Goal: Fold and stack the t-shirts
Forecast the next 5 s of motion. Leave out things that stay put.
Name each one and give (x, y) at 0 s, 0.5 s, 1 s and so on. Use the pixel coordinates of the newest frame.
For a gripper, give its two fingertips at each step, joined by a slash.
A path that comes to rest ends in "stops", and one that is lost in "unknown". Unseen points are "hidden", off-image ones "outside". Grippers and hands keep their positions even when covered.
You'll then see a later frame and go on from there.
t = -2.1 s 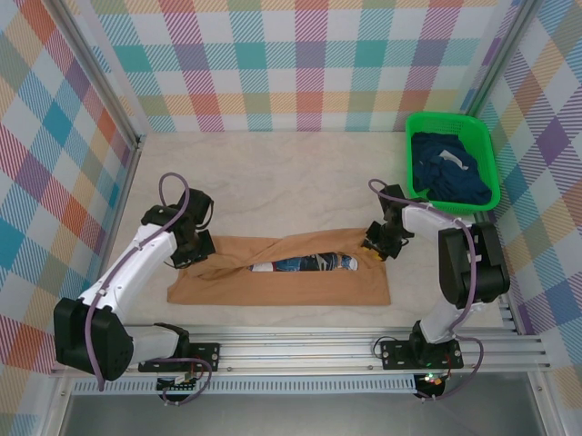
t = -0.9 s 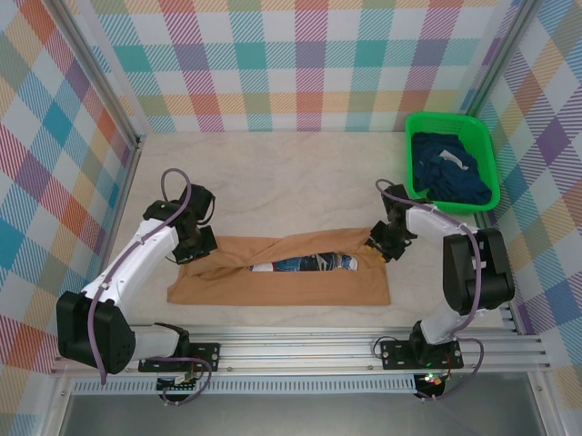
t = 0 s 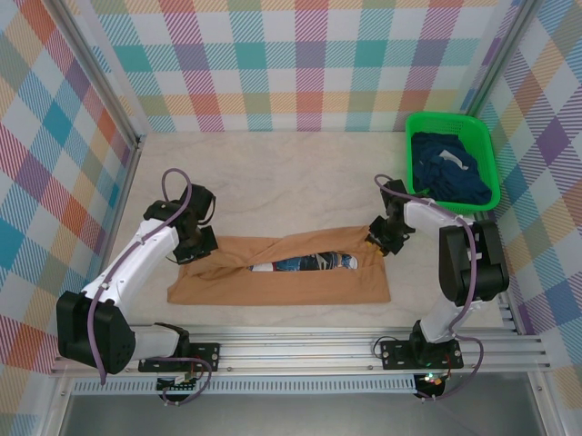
tan t-shirt: (282, 269) (282, 268) (283, 267) (282, 268) (282, 269) (282, 270) (282, 270) (282, 270) (283, 263) (283, 255) (284, 248)
robot's left gripper: (202, 254)/(202, 254) (203, 253)/(203, 253) (204, 250)/(205, 250) (203, 242)/(203, 242) (196, 242)/(196, 242) (194, 260)/(194, 260) (189, 254)/(207, 248) (190, 240)/(200, 234) (180, 243)/(185, 240) (183, 238)/(183, 237) (179, 216)/(186, 211)
robot's right gripper: (371, 245)/(377, 250) (374, 246)/(375, 247) (374, 241)/(376, 243) (377, 236)/(377, 236) (384, 254)/(384, 254) (386, 263)/(386, 263) (384, 254)/(392, 259) (367, 239)/(372, 243) (370, 244)/(374, 247) (373, 244)/(378, 248) (370, 224)/(378, 229)

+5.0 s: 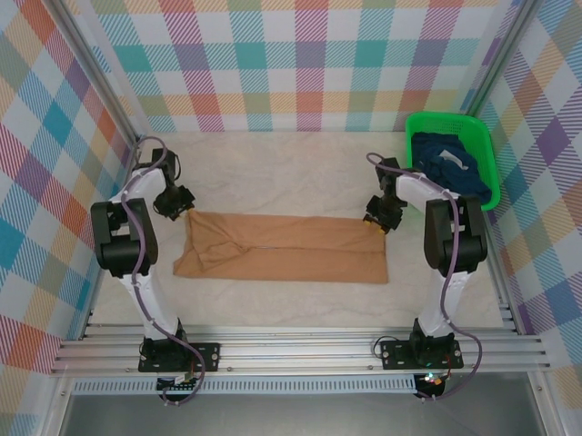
robot's left gripper: (180, 216)/(186, 211) (192, 255)/(199, 249) (193, 247)/(199, 242) (194, 248)/(199, 244) (191, 246)/(197, 242) (195, 245)/(200, 242) (195, 252)/(199, 250) (193, 246)/(194, 246) (192, 234)/(192, 234) (194, 221)/(194, 221) (194, 222)/(194, 222)
robot's right gripper: (370, 225)/(378, 230) (340, 228)/(352, 234) (336, 239)/(346, 246) (336, 242)/(346, 248) stops

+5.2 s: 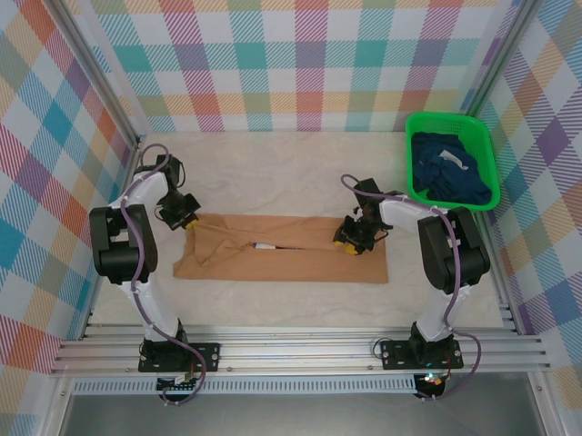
robot's left gripper: (193, 225)/(193, 225) (187, 231)/(196, 225) (224, 239)/(233, 236) (226, 241)/(233, 239) (226, 241)/(231, 240) (228, 246)/(229, 245) (234, 264)/(241, 261) (233, 257)/(238, 254) (238, 272)/(240, 271) (195, 221)/(202, 214) (198, 223)/(199, 222)

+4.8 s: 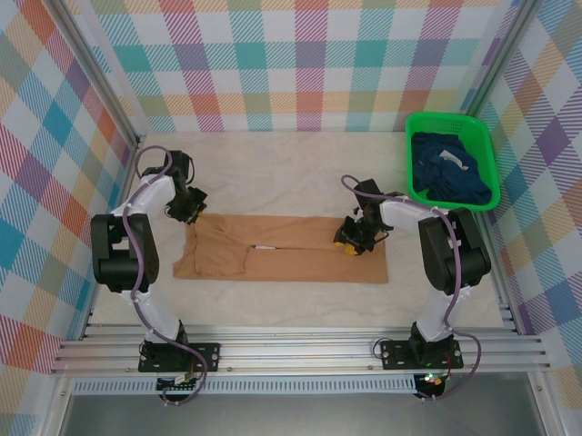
tan t-shirt: (284, 249) (284, 249) (283, 248) (282, 247) (298, 235) (311, 223) stops
robot's left gripper: (198, 217)/(200, 214) (202, 234)/(202, 234) (199, 225)/(202, 222) (217, 252)/(220, 247) (233, 222)/(236, 218) (287, 170)/(290, 166) (273, 165)/(280, 157) (261, 256)/(270, 251) (276, 295)/(285, 290) (279, 295)/(281, 294) (280, 295)/(281, 295)
robot's right gripper: (337, 246)/(345, 251) (337, 246)/(345, 251) (339, 246)/(348, 251) (355, 229)/(364, 233) (367, 251)/(377, 255) (339, 280)/(348, 288) (326, 264)/(336, 273) (345, 273)/(357, 280) (342, 287)/(353, 294) (343, 289)/(353, 295) (343, 292)/(350, 297)

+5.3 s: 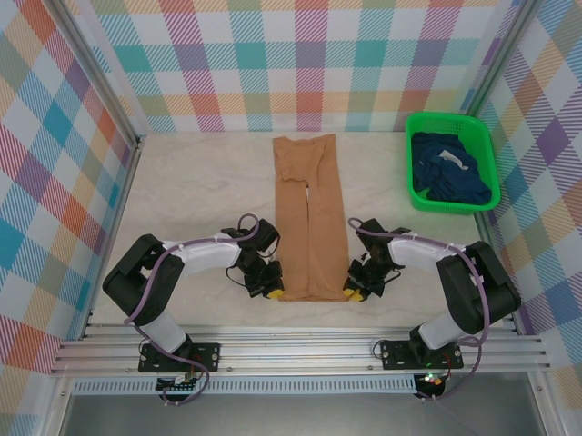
tan t-shirt: (311, 221) (309, 214) (308, 208) (307, 198) (305, 191) stops
robot's left gripper: (280, 295)/(280, 295) (275, 301)/(275, 301) (282, 260)/(282, 259) (278, 206)/(279, 206) (276, 190)/(277, 188) (260, 205)/(267, 199) (278, 195)/(279, 194) (274, 189)/(278, 185) (261, 240)/(271, 231) (272, 241)/(278, 236) (276, 233)/(277, 233)
robot's right gripper: (346, 295)/(350, 297) (348, 298)/(348, 298) (340, 259)/(340, 259) (337, 208)/(337, 208) (336, 192)/(337, 192) (341, 194)/(349, 200) (333, 210)/(334, 211) (332, 213)/(336, 215) (334, 229)/(345, 238) (332, 233)/(339, 241) (332, 234)/(337, 238)

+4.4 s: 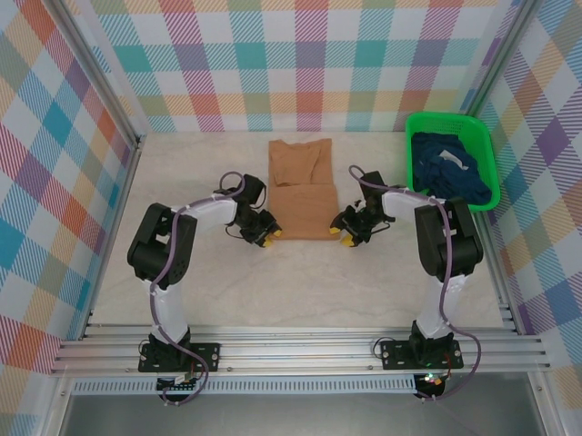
tan t-shirt: (302, 192) (303, 190) (304, 189) (304, 196) (300, 239) (299, 243) (299, 232) (296, 220) (296, 218) (294, 216) (290, 215)
robot's left gripper: (272, 242)/(278, 236) (276, 235)/(278, 234) (278, 229)/(278, 229) (274, 238)/(274, 238) (274, 283)/(274, 283) (270, 258)/(270, 258) (269, 207)/(269, 207) (254, 197)/(260, 187) (276, 207)/(278, 205) (268, 205)/(269, 203) (254, 197)/(262, 189)
robot's right gripper: (331, 233)/(340, 241) (333, 235)/(337, 239) (333, 233)/(335, 236) (333, 240)/(333, 240) (337, 284)/(337, 284) (329, 251)/(329, 251) (319, 204)/(319, 204) (317, 186)/(325, 196) (306, 194)/(307, 196) (314, 193)/(316, 196) (318, 191)/(321, 195)

